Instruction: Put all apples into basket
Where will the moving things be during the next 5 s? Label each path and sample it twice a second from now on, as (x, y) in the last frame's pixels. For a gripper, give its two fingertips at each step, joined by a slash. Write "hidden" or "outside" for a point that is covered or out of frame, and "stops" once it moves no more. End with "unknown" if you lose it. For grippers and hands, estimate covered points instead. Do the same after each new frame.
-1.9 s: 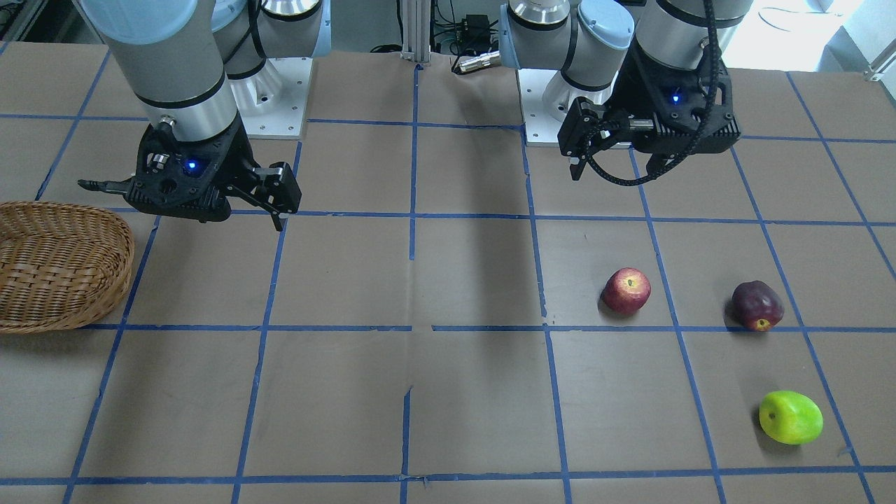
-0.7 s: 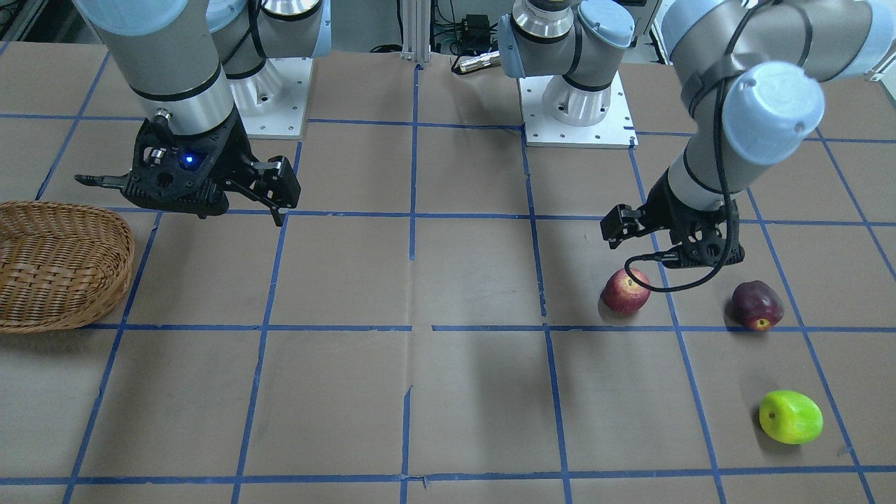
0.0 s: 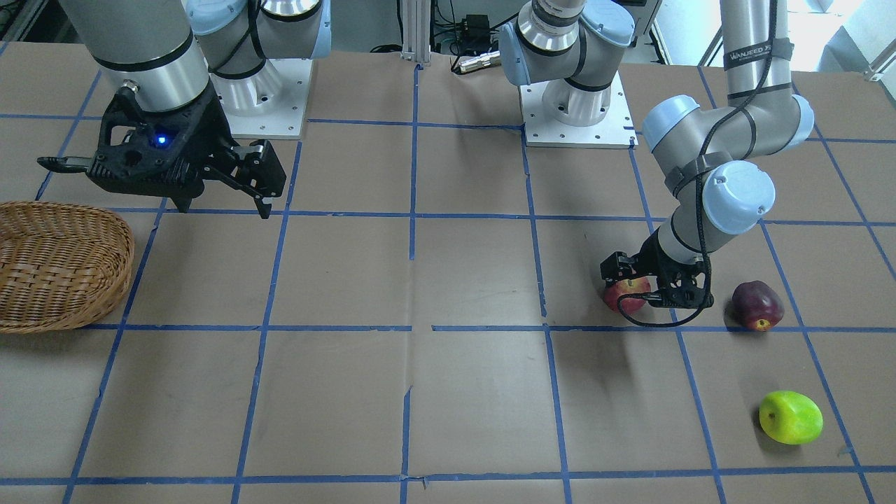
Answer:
red apple: (626, 291) (553, 302) (480, 314) (439, 320) (429, 321) (419, 323) (413, 323) (413, 323) (413, 323) (378, 329) (341, 334)
robot's left gripper: (651, 286)/(605, 285) (644, 297)/(606, 297) (538, 310)/(497, 317) (431, 314)/(390, 322) (463, 337)/(412, 343) (659, 339)/(605, 339) (800, 320)/(753, 309) (796, 317)/(752, 307) (780, 308)/(740, 299) (775, 308)/(735, 298) (775, 313)/(739, 305)
robot's right gripper: (267, 212)/(192, 207) (271, 204)/(196, 204) (273, 203)/(198, 203) (274, 204)/(199, 204) (275, 204)/(201, 204) (295, 220)/(224, 219) (400, 293)/(340, 291) (432, 307)/(380, 306) (436, 315)/(386, 315) (434, 321)/(393, 322) (386, 329)/(340, 330)

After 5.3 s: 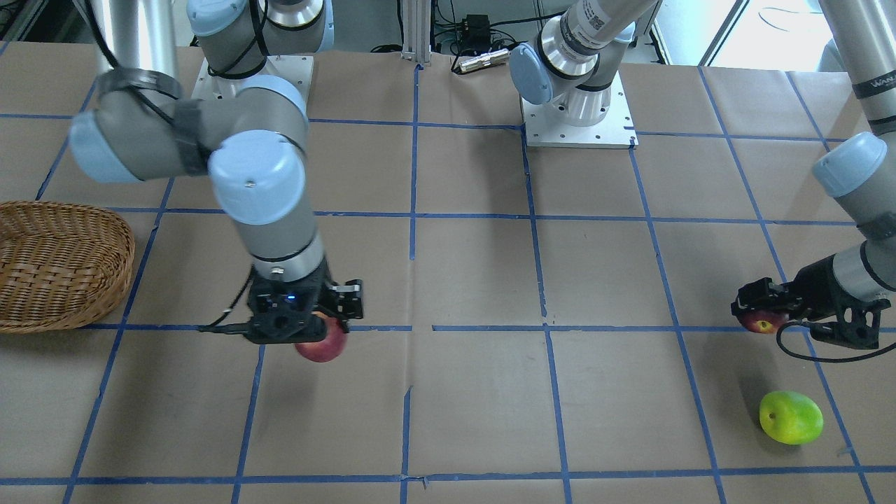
dark purple apple: (760, 309) (594, 322) (438, 335) (435, 336) (431, 338) (430, 339) (430, 339) (430, 339) (430, 339) (438, 339) (449, 340)
robot's left gripper: (736, 325)/(698, 317) (553, 321)/(512, 326) (455, 335)/(412, 342) (442, 339)/(395, 347) (463, 351)/(414, 360) (596, 350)/(544, 356) (769, 381)/(713, 378) (854, 458)/(788, 448) (850, 454)/(791, 447) (826, 441)/(773, 435) (814, 421)/(770, 417)
robot's right gripper: (290, 325)/(239, 328) (56, 302)/outside outside outside outside (50, 249)/outside (259, 284)/(197, 281) (416, 328)/(362, 321) (450, 343)/(400, 338) (457, 348)/(408, 343) (476, 338)/(428, 337)

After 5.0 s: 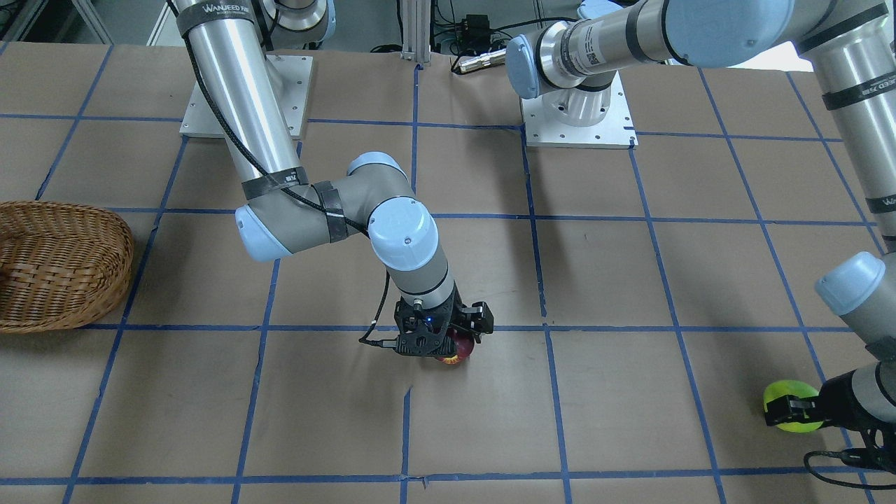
dark purple apple: (449, 340) (447, 347) (317, 351) (111, 335) (26, 309) (9, 282) (3, 270) (10, 277) stops
green apple: (792, 406) (761, 391) (683, 360) (611, 346) (576, 346) (559, 349) (520, 349) (457, 344) (461, 345) (482, 349) (492, 358)
robot's left gripper: (814, 421)/(770, 418) (784, 409)/(742, 406) (691, 374)/(657, 377) (622, 358)/(587, 363) (588, 359)/(553, 365) (576, 358)/(541, 365) (554, 362)/(518, 371) (478, 355)/(441, 365) (461, 350)/(412, 364) (593, 354)/(534, 357) (730, 267)/(659, 262)
robot's right gripper: (477, 338)/(428, 337) (471, 343)/(428, 344) (371, 350)/(322, 349) (147, 329)/(86, 334) (20, 284)/outside (15, 261)/outside (11, 256)/outside (11, 248)/outside (116, 255)/(47, 267) (254, 284)/(190, 287) (379, 332)/(321, 329)

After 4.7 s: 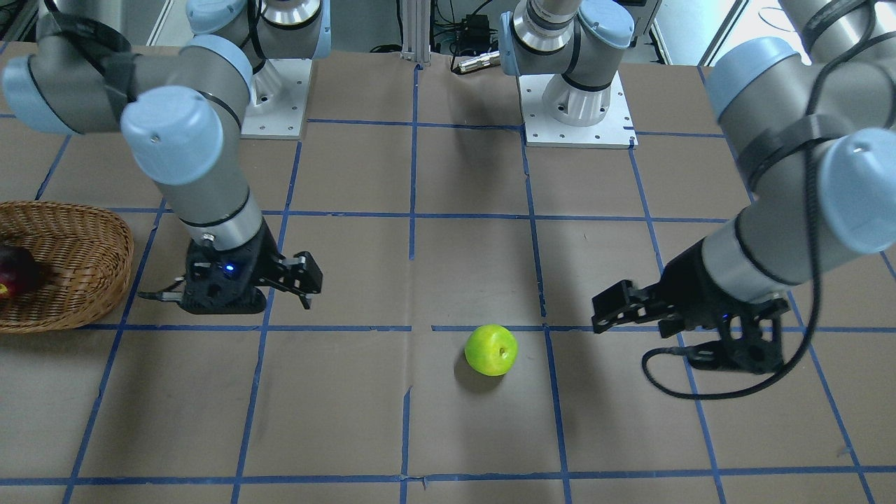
green apple: (491, 350) (493, 364) (494, 378) (498, 387) (506, 375) (510, 367) (501, 367) (492, 367) (373, 340) (224, 306) (75, 272)
robot's left gripper: (665, 325)/(603, 321) (739, 226)/(663, 225) (703, 218)/(627, 218) (703, 223)/(626, 224) (701, 223)/(625, 225) (682, 208)/(610, 211) (676, 205)/(606, 207) (675, 208)/(605, 210) (676, 213)/(605, 215) stops
robot's right gripper: (311, 307)/(250, 307) (424, 341)/(367, 336) (485, 353)/(430, 345) (515, 368)/(460, 360) (527, 381)/(473, 373) (538, 376)/(485, 370) (538, 370)/(488, 366) (512, 366)/(469, 363) (377, 347)/(328, 345) (230, 320)/(178, 325) (88, 284)/(37, 291)

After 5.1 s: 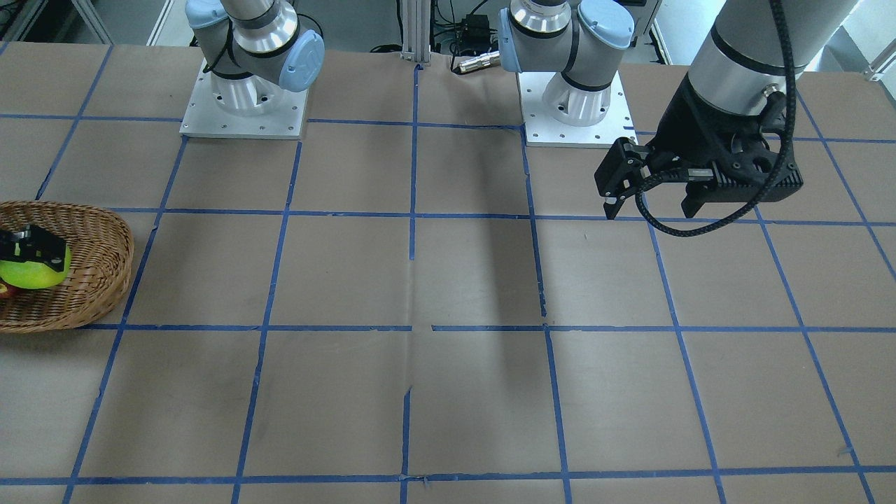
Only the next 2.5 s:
green apple: (35, 263) (40, 276) (45, 289) stops
robot's left gripper: (681, 214)/(610, 216) (679, 216)/(608, 218) (681, 225)/(610, 227) (685, 236)/(613, 238) stops
robot's right gripper: (66, 271)/(17, 279) (55, 248)/(2, 260) (44, 224)/outside (157, 192)/(83, 191) (225, 192)/(151, 187) (228, 194)/(154, 190)

